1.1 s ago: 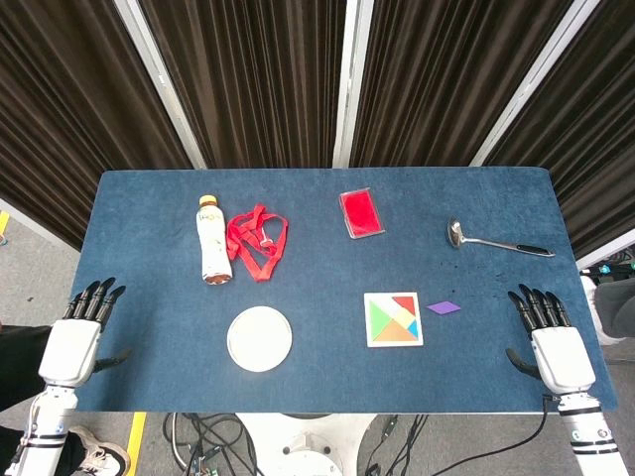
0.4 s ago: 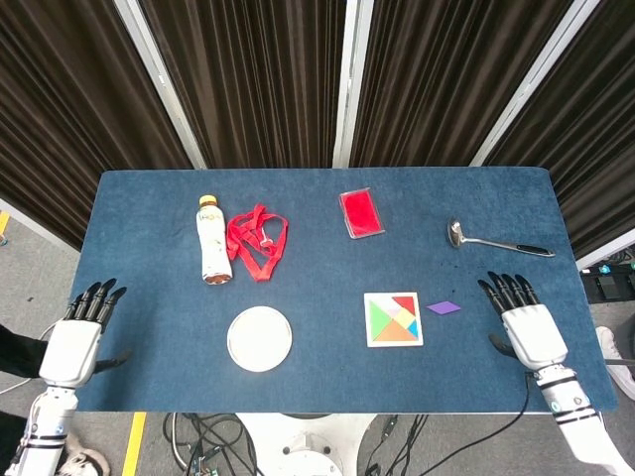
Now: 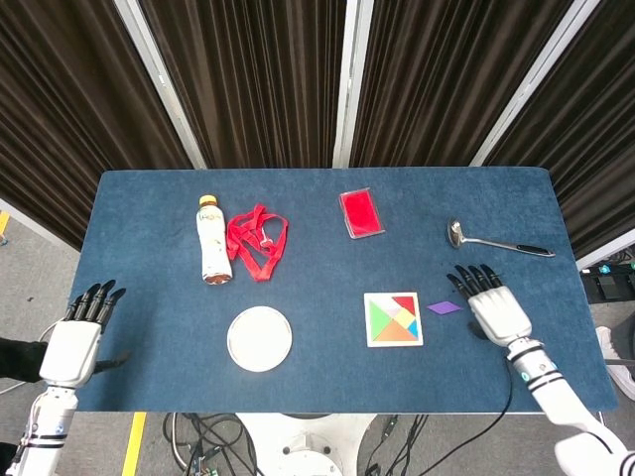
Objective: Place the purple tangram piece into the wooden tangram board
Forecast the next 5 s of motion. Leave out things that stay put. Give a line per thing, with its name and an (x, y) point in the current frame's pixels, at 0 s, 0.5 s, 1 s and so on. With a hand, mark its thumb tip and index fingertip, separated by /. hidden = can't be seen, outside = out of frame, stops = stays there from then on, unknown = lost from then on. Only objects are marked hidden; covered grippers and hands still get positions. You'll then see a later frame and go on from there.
purple tangram piece: (443, 307) (443, 307) (443, 307) (447, 308) (445, 306) (428, 301) (401, 299) (390, 300) (387, 301) stops
left robot hand: (129, 353)/(125, 289) (128, 355)/(123, 290) (130, 355)/(124, 291) (131, 354)/(125, 292) (131, 355)/(124, 294) (127, 356)/(120, 294) (124, 357)/(115, 294) stops
right robot hand: (470, 323)/(447, 275) (449, 318)/(430, 283) (446, 313)/(436, 297) (448, 314)/(442, 299) (445, 313)/(440, 297) (430, 311)/(424, 293) (405, 311)/(400, 291) (394, 313)/(391, 292) (391, 313)/(388, 293) (388, 312)/(384, 293) (387, 313)/(382, 293)

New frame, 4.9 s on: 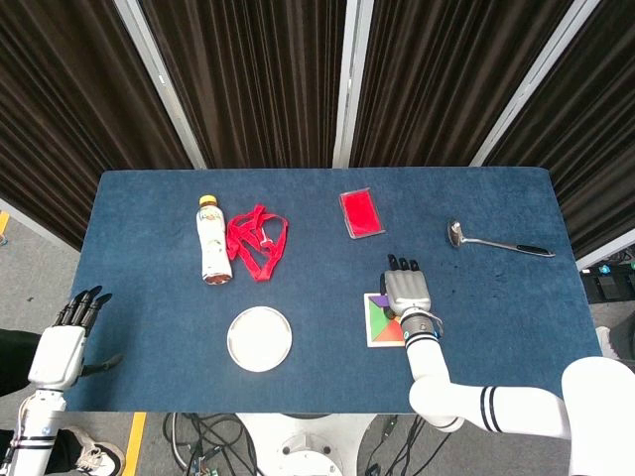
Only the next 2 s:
right robot hand: (387, 312)/(382, 293) (387, 313)/(382, 294) (386, 308)/(380, 285) (373, 302)/(365, 259) (376, 303)/(370, 258)

